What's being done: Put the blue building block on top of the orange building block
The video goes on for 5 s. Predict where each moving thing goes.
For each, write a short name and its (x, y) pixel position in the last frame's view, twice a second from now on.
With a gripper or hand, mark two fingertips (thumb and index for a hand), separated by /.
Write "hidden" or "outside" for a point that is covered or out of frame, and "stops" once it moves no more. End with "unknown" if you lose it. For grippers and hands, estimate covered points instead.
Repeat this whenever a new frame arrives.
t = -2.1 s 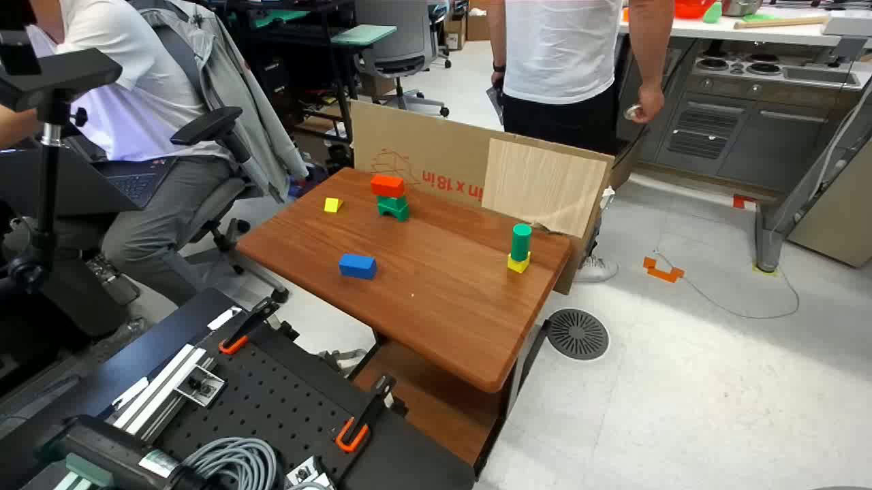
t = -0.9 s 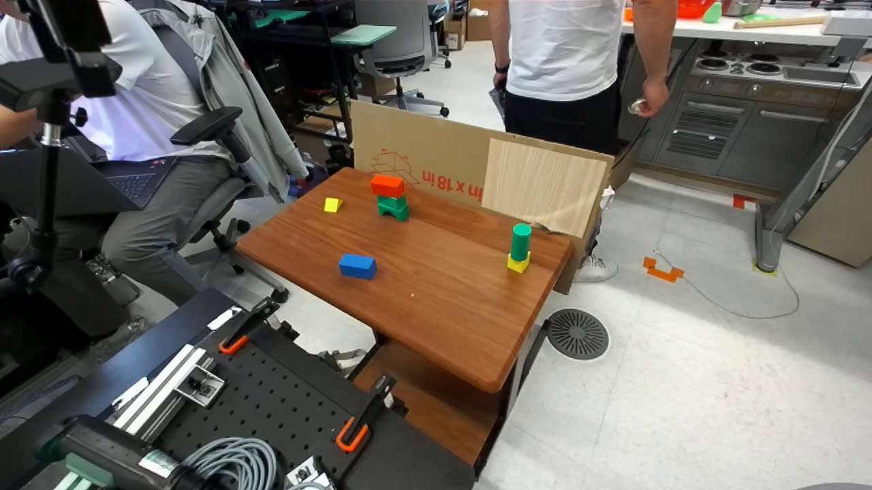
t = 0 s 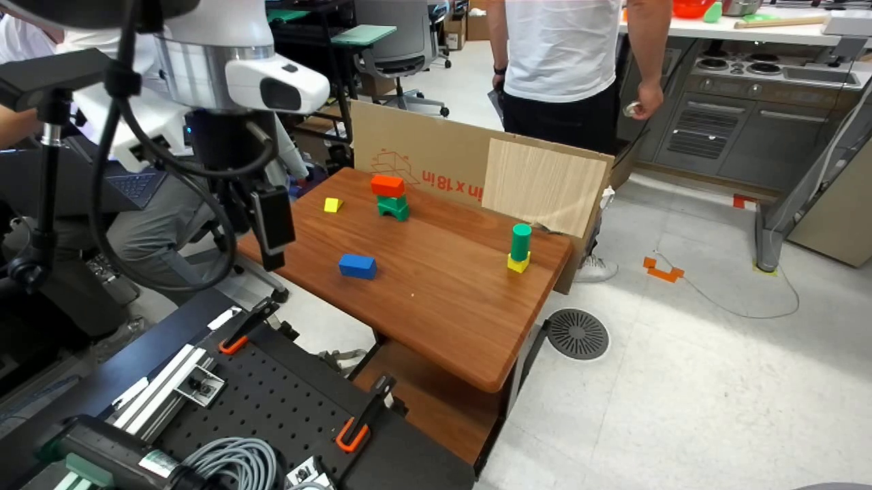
blue building block: (357, 267) (357, 267) (357, 267) (357, 267) (357, 267) (357, 267) (357, 267) (357, 265) (356, 262) (360, 237) (368, 197)
gripper: (274, 268)/(241, 234) (303, 311)/(271, 278) (326, 331)/(297, 298) (364, 311)/(325, 289) (375, 280)/(334, 265) (378, 275)/(336, 262) (374, 262)/(329, 255) (372, 270)/(328, 264) (371, 276)/(339, 273) (376, 251)/(345, 248) (386, 212)/(355, 206)

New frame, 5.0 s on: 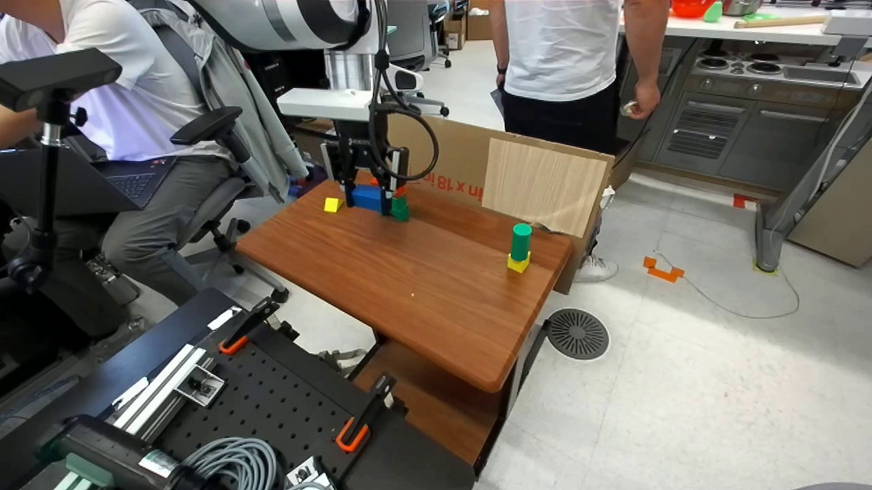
blue building block: (368, 197) (375, 184) (381, 184) (383, 176) (390, 168) (401, 160) (399, 152) (386, 156) (377, 164) (380, 176) (382, 179)
human hand on the left: (504, 91)/(500, 99) (504, 91)/(500, 99) (504, 91)/(500, 99) (504, 91)/(500, 99) (505, 92)/(500, 100) (505, 92)/(501, 100) (507, 92)/(502, 100) (518, 94)/(513, 102) (524, 98)/(518, 106) (524, 99)/(519, 108) outside
human hand on the right: (627, 106)/(628, 117) (628, 103)/(629, 114) (627, 103)/(628, 114) (627, 103)/(628, 114) (628, 102)/(629, 113) (632, 101)/(633, 112) (637, 108)/(638, 119) (653, 113)/(654, 124) (680, 88)/(682, 101) outside outside
gripper: (386, 212)/(355, 206) (390, 198)/(363, 190) (394, 199)/(368, 190) (395, 191)/(370, 182) (398, 183)/(374, 174) (415, 172)/(393, 164) (411, 164)/(389, 154) (397, 167)/(375, 158) (387, 177)/(365, 167) (389, 192)/(367, 182) (393, 194)/(370, 184)

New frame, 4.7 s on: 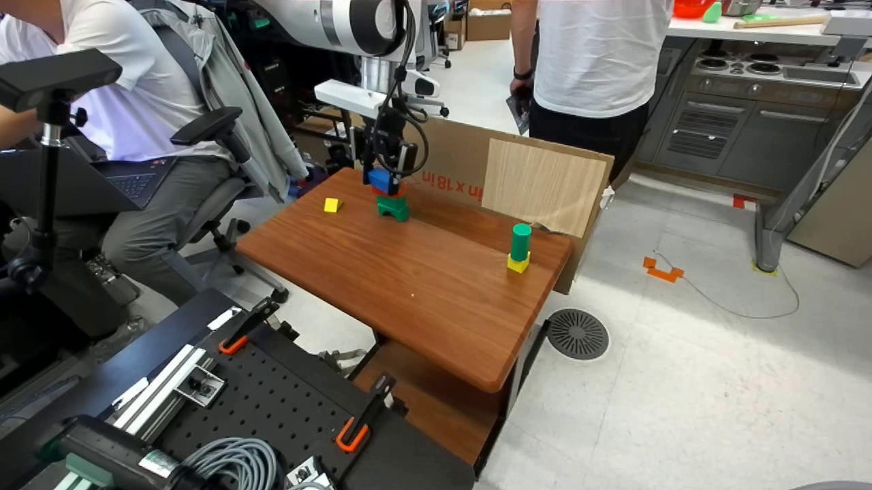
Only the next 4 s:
human hand on the left: (523, 99)/(519, 109) outside outside outside (471, 95)/(465, 103) (465, 99)/(457, 107) (469, 92)/(462, 100) (474, 84)/(467, 93) (477, 79)/(470, 88)
human hand on the right: outside outside outside outside (612, 34)/(623, 45) (586, 107)/(589, 122) (593, 103)/(596, 118) (599, 99)/(603, 113) (604, 97)/(608, 110)
gripper: (392, 194)/(370, 184) (392, 194)/(370, 184) (394, 191)/(372, 182) (399, 193)/(376, 183) (402, 188)/(380, 178) (402, 187)/(370, 174) (404, 190)/(371, 176) (371, 188)/(334, 174) (320, 185)/(278, 173)

